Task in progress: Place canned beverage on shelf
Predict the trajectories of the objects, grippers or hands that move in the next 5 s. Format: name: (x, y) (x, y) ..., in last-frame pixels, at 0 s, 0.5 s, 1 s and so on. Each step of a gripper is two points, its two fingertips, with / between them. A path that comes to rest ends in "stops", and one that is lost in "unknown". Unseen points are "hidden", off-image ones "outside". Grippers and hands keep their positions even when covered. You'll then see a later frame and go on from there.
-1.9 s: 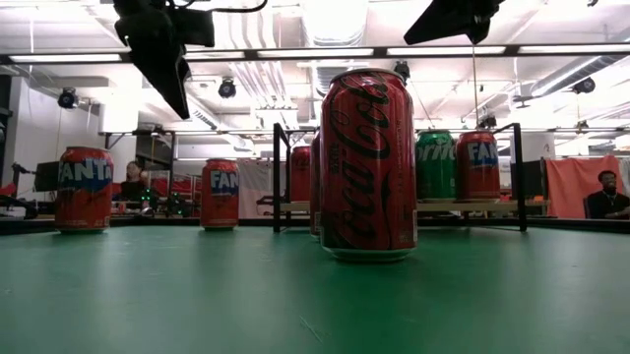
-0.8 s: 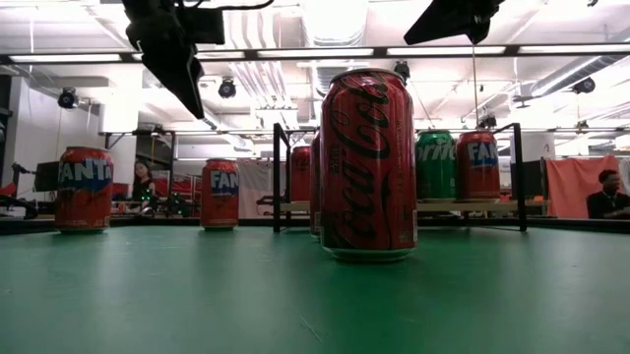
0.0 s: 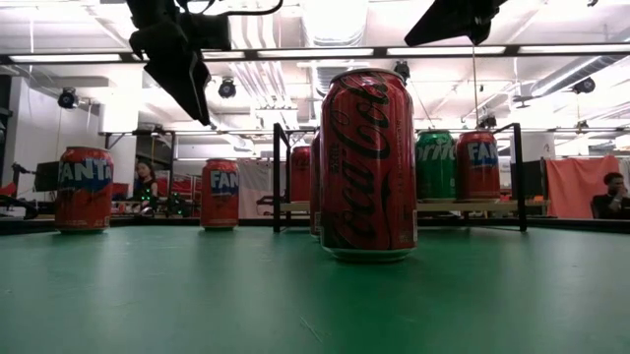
robot's left gripper: (205, 123)/(196, 119) (209, 121)/(197, 115) (208, 120)/(190, 117) (211, 128)/(202, 131) (225, 136)/(221, 136) (232, 161)/(228, 162) (229, 161)/(226, 161) (229, 146)/(228, 145) (229, 146)/(226, 149) (227, 146)/(224, 150) (230, 152)/(228, 151)
robot's right gripper: (406, 43)/(406, 43) (406, 43)/(406, 43) (403, 39)/(403, 39) (399, 33)/(399, 33) (399, 32)/(399, 32) (399, 33)/(399, 33) (399, 33)/(399, 33) (397, 37)/(397, 37) stops

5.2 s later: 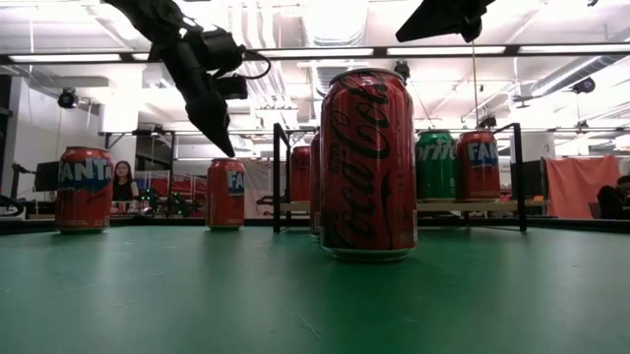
orange Fanta can: (225, 195) (225, 195) (225, 195) (224, 185) (233, 121) (244, 58) (254, 48) (260, 47) (252, 81) (245, 83) (250, 67)
robot's left gripper: (231, 155)/(229, 154) (230, 171)/(227, 170) (229, 177)/(227, 176) (224, 173)/(221, 171) (231, 110)/(229, 105) (240, 43)/(239, 36) (247, 35)/(248, 26) (254, 35)/(255, 22) (247, 74)/(248, 64) (235, 69)/(235, 60) (242, 56)/(245, 42)
robot's right gripper: (397, 39)/(397, 39) (397, 39)/(397, 39) (397, 39)/(397, 39) (397, 39)/(397, 39) (397, 39)/(397, 39) (397, 40)/(397, 40) (397, 39)/(397, 39) (393, 33)/(393, 33) (388, 32)/(388, 32) (365, 36)/(366, 36) (324, 17)/(324, 18)

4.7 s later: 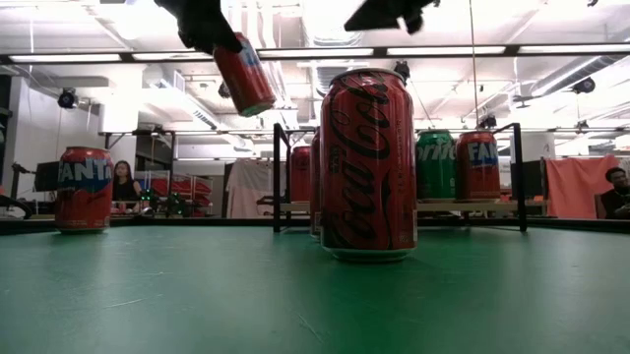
orange Fanta can: (244, 75) (254, 61) (264, 47) (275, 33) (280, 27) (290, 31) (304, 35) (325, 40) (346, 45) (356, 48) (363, 51)
robot's left gripper: (237, 61)/(239, 50) (249, 45)/(250, 29) (258, 31)/(257, 12) (264, 21)/(263, 2) (270, 10)/outside (282, 18)/(282, 1) (288, 14)/outside (288, 7)/outside outside outside (302, 11)/(303, 2)
robot's right gripper: (345, 29)/(345, 29) (314, 20)/(314, 20) (304, 2)/(310, 12) (298, 18)/(307, 29) (301, 13)/(310, 25) (302, 21)/(315, 28) (297, 31)/(309, 36) (300, 36)/(310, 39) (331, 47)/(342, 46) (371, 56)/(381, 60) (364, 54)/(374, 57)

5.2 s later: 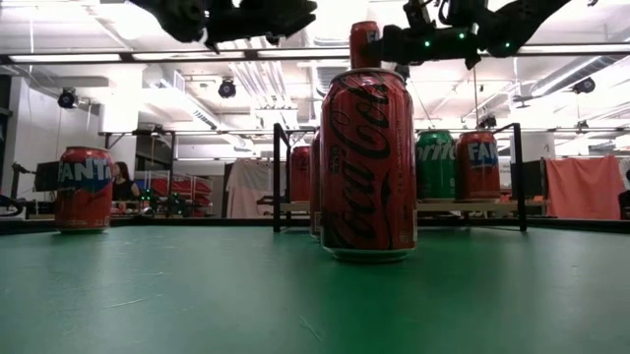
orange Fanta can: (366, 52) (366, 64) (366, 73) (367, 76) (367, 79) hidden hidden hidden hidden hidden hidden
robot's left gripper: (313, 14)/(315, 3) (331, 29)/(331, 20) (349, 42)/(346, 34) (347, 50)/(346, 43) (342, 63)/(346, 57) (349, 76)/(354, 68) (358, 83)/(363, 72) (363, 81)/(371, 70) (363, 84)/(371, 74) (364, 84)/(371, 75) (351, 95)/(358, 88)
robot's right gripper: (363, 49)/(373, 51) (362, 66)/(372, 64) (364, 75)/(375, 70) (365, 78)/(376, 72) (366, 83)/(376, 76) (366, 98)/(376, 89) (367, 99)/(377, 89) (367, 99)/(377, 89) (367, 99)/(377, 89) (367, 100)/(377, 90) (374, 106)/(388, 93)

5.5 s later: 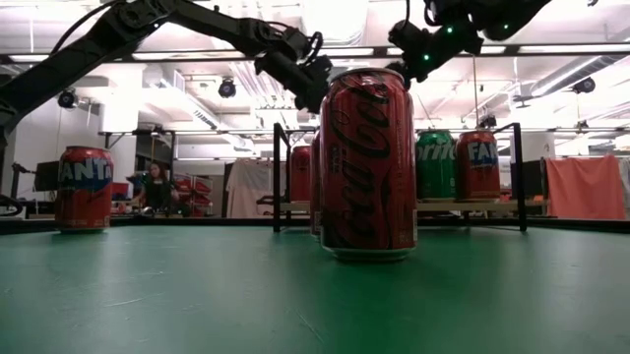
robot's left gripper: (337, 113)/(342, 109) (336, 117)/(341, 113) (334, 130)/(339, 125) (342, 126)/(346, 121) (341, 127)/(346, 122) (342, 130)/(347, 124) (339, 135)/(344, 128) (339, 135)/(344, 129) (338, 139)/(342, 132) stops
robot's right gripper: (378, 92)/(394, 81) (378, 100)/(394, 90) (376, 99)/(392, 90) (376, 100)/(394, 95) (377, 103)/(395, 98) (379, 107)/(397, 102) stops

